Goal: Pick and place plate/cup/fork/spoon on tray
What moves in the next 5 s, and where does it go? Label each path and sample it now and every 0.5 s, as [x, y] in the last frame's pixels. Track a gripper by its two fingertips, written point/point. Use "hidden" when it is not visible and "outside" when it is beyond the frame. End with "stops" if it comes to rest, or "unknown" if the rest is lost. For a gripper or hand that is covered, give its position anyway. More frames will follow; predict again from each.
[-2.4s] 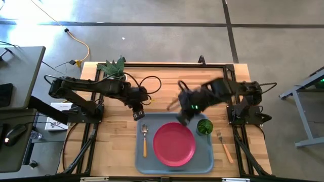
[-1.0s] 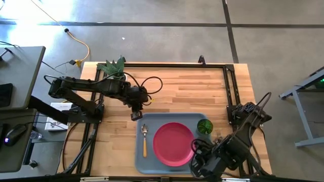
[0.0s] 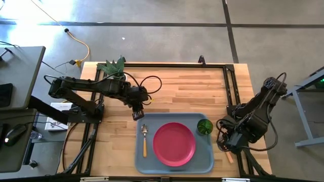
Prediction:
robot's right gripper: [226, 139]/[229, 136] [222, 146]/[224, 143] [224, 148]/[227, 146] [224, 147]/[228, 144] [224, 148]/[227, 144] [223, 149]/[227, 146] [223, 150]/[227, 147] [223, 151]/[227, 148] [226, 150]/[227, 149] [226, 153]/[226, 153] [230, 153]/[230, 153]

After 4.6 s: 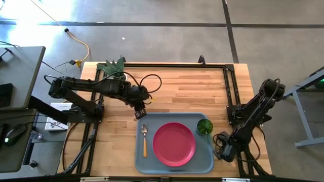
fork with peach handle: hidden hidden hidden [221, 120] [210, 101] [199, 81] [194, 64] [190, 48] [183, 60] [177, 72] [170, 84]
robot's left gripper: [144, 105]/[145, 107] [147, 105]/[148, 107] [147, 104]/[148, 107] [147, 102]/[148, 105] [147, 97]/[148, 99] [146, 90]/[147, 92] [145, 85]/[146, 87] [144, 82]/[145, 84] stops
robot's right gripper: [226, 153]/[226, 153] [231, 152]/[231, 152] [237, 142]/[238, 142] [220, 125]/[220, 125] [205, 101]/[205, 101] [196, 84]/[196, 84] [191, 64]/[191, 64] [188, 52]/[188, 51] [178, 56]/[179, 56] [173, 74]/[173, 74] [169, 85]/[170, 85]

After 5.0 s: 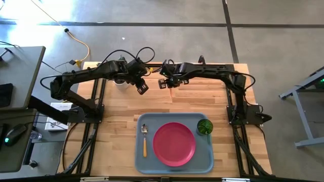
fork with peach handle: [170, 84] [170, 89] [170, 93] [170, 93] [170, 93] [170, 93] [170, 93] [170, 94] [168, 94] [165, 95] [165, 95]
robot's right gripper: [169, 85]/[170, 85] [170, 92]/[170, 91] [170, 95]/[171, 95] [170, 96]/[171, 96] [168, 96]/[172, 95] [167, 95]/[171, 94] [168, 96]/[172, 95] [170, 98]/[174, 97] [166, 100]/[170, 99] [162, 100]/[166, 99] [163, 100]/[167, 99]

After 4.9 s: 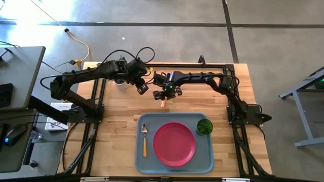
robot's left gripper: [143, 81]/[145, 83] [142, 80]/[144, 82] [139, 79]/[143, 84] [141, 82]/[145, 86] [153, 77]/[158, 80] [155, 62]/[160, 64] [160, 71]/[166, 72] [162, 80]/[167, 82] [163, 86]/[168, 87] [163, 91]/[168, 93] [162, 94]/[167, 96]
robot's right gripper: [163, 100]/[167, 100] [168, 98]/[172, 98] [173, 94]/[178, 93] [182, 83]/[187, 82] [191, 74]/[195, 72] [195, 68]/[199, 66] [199, 65]/[203, 62] stops

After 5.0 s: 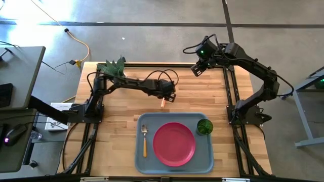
fork with peach handle: [165, 95] [165, 95] [165, 96] [164, 98] [163, 100] [159, 109] [152, 120] [148, 128] [147, 134] [147, 137] [148, 141]
robot's left gripper: [162, 94]/[167, 96] [161, 95]/[166, 97] [162, 96]/[164, 97] [162, 99]/[163, 99] [163, 100]/[164, 101] [157, 109]/[159, 110] [151, 120]/[153, 121] [149, 127]/[150, 128] [146, 133]/[148, 133] [146, 137]/[148, 137] [148, 141]/[150, 141]

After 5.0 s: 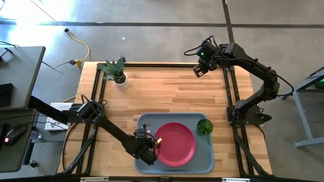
robot's left gripper: [148, 141]/[150, 141] [149, 144]/[151, 144] [149, 144]/[150, 144] [148, 144]/[151, 144] [148, 145]/[151, 144] [148, 144]/[151, 144] [146, 140]/[150, 141] [151, 121]/[155, 123] [144, 98]/[146, 102] [131, 100]/[131, 104] [125, 107]/[124, 111]
robot's right gripper: [202, 68]/[206, 65] [202, 68]/[206, 65] [202, 68]/[206, 65] [202, 68]/[206, 65] [202, 68]/[206, 65] [202, 68]/[206, 65] [201, 68]/[205, 65] [200, 71]/[203, 68] [193, 70]/[197, 67] [178, 78]/[182, 76] [173, 88]/[176, 85]

